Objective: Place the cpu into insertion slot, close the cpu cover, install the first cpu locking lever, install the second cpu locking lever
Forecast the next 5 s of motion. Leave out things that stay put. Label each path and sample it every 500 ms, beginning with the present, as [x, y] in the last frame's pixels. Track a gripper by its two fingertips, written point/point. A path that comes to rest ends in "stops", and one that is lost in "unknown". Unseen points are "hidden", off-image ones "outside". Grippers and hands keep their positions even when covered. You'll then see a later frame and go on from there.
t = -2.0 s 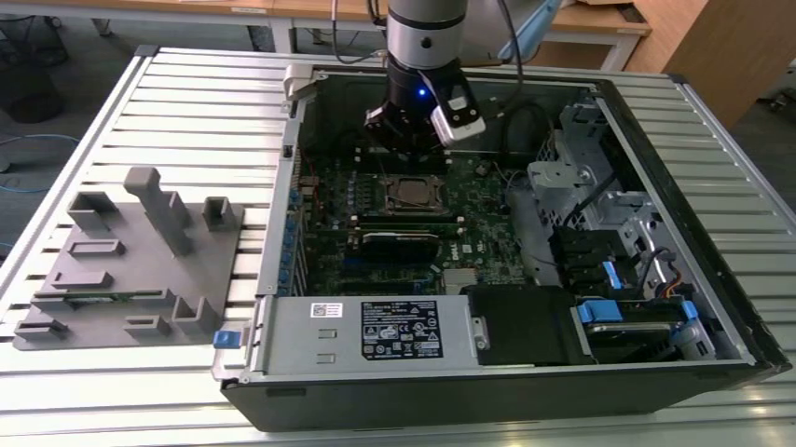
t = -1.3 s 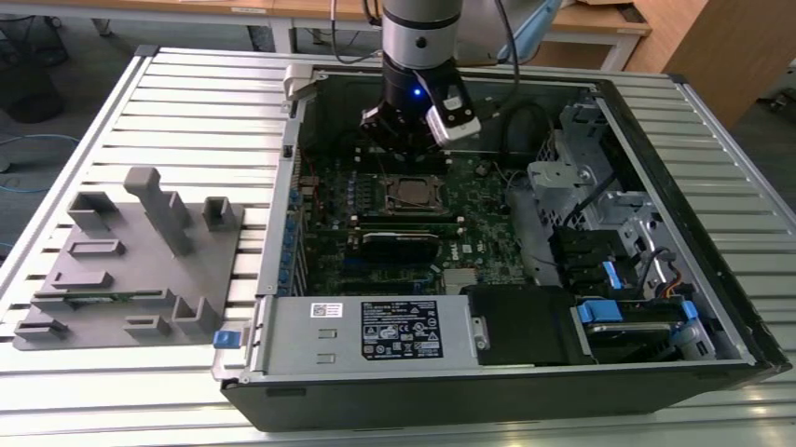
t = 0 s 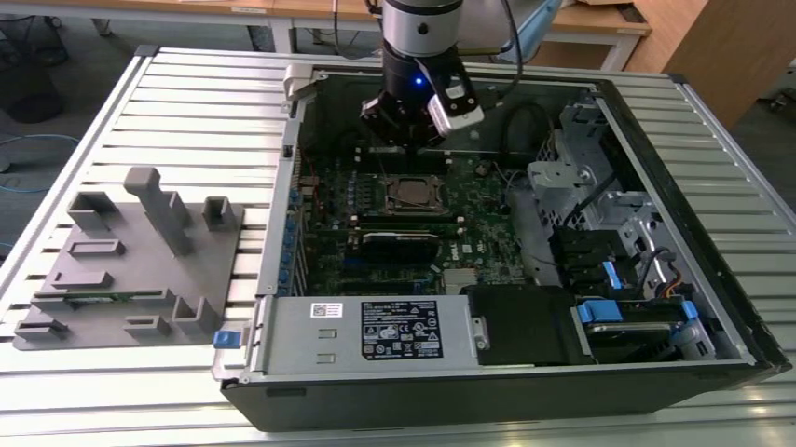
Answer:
gripper: [412, 175]/[411, 175] [411, 175]/[410, 175] [401, 175]/[401, 175] [394, 176]/[394, 176] [392, 176]/[392, 176] [392, 175]/[392, 175] [392, 172]/[392, 172] [392, 170]/[392, 170] [392, 165]/[392, 165] [391, 164]/[390, 164] [383, 165]/[382, 165]

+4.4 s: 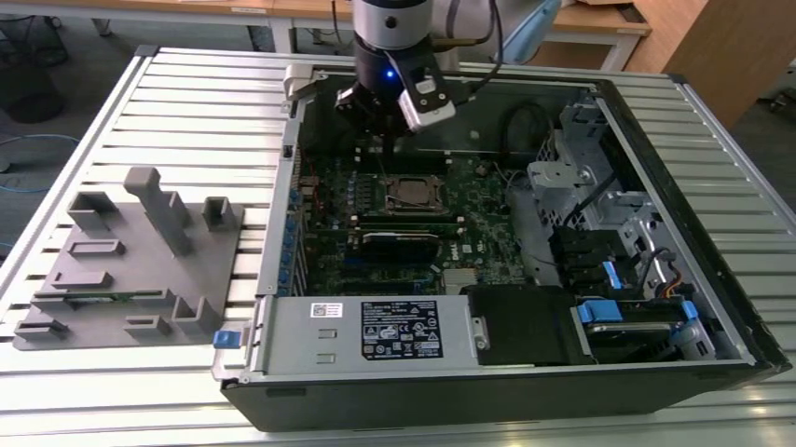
gripper: [391, 164]/[391, 164] [385, 165]/[384, 165] [377, 165]/[376, 165] [373, 166]/[372, 166] [371, 165]/[371, 165] [371, 164]/[371, 164] [370, 163]/[370, 163] [369, 161]/[369, 161] stops

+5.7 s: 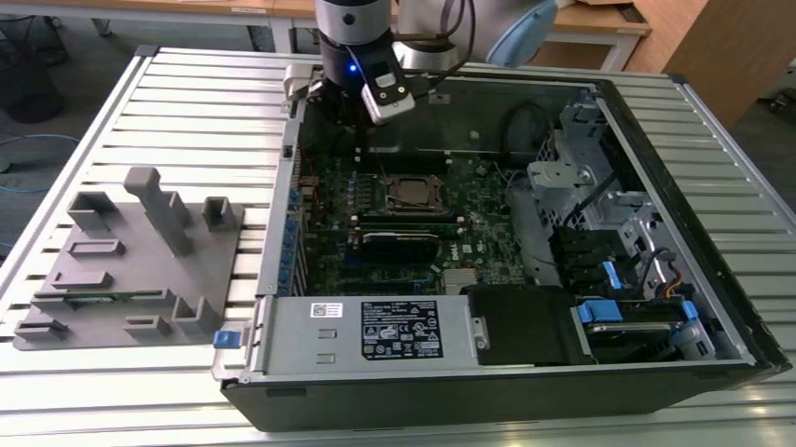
thin metal CPU locking lever: [379, 161] [379, 161] [380, 161] [381, 160] [381, 159] [384, 158] [391, 159] [404, 164] stops
gripper: [365, 155]/[365, 155] [365, 153]/[365, 153] [365, 153]/[365, 153] [368, 153]/[368, 153] [373, 153]/[373, 153] [379, 153]/[378, 153] [388, 153]/[387, 153] stops

